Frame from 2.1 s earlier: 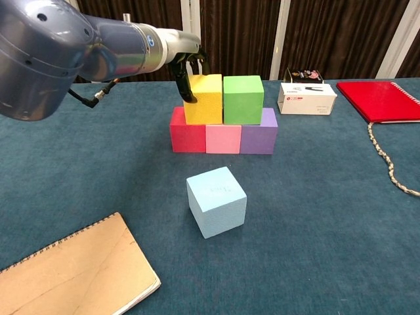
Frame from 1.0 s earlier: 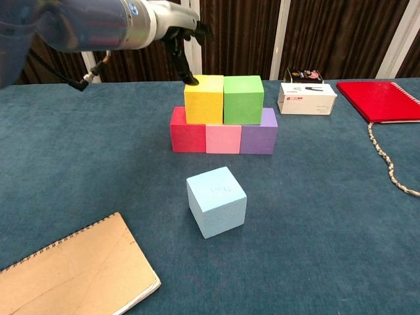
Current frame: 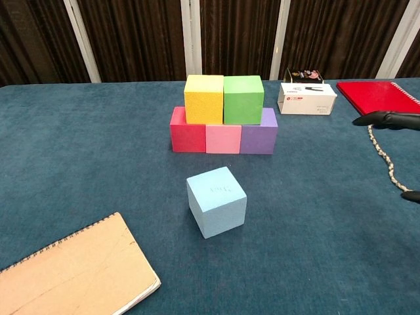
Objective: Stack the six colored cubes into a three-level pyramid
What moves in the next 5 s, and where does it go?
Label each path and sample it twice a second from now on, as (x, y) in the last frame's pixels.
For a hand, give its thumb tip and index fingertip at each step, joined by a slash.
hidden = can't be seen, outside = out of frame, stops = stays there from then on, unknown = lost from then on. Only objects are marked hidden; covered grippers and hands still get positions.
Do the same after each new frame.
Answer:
light blue cube: (217, 201) (217, 201) (217, 201) (217, 201) (217, 201) (215, 201) (240, 167) (324, 55) (294, 5) (220, 19) (225, 40)
right robot hand: (402, 195)/(354, 123) (330, 205)/(280, 135) (268, 210)/(220, 148) (234, 210)/(192, 158) (233, 209)/(198, 169) (229, 210)/(199, 176) (255, 174)/(226, 138) outside outside (228, 7)/(218, 3) (231, 32)/(221, 14)

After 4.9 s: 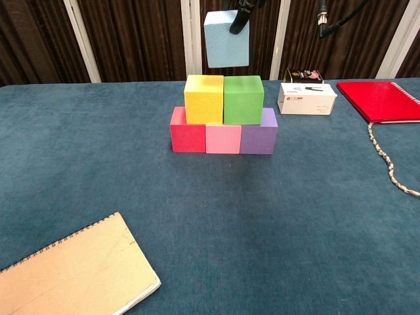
light blue cube: (227, 39) (215, 45) (215, 51) (216, 57) (221, 59) (223, 62) stops
right robot hand: (233, 31)/(223, 13) (222, 37)/(213, 19) (221, 44)/(213, 26) (222, 51)/(213, 32) (227, 53)/(217, 34) (230, 56)/(219, 37) (231, 58)/(220, 38) (232, 59)/(219, 38) (232, 61)/(217, 36) (233, 64)/(213, 30) outside

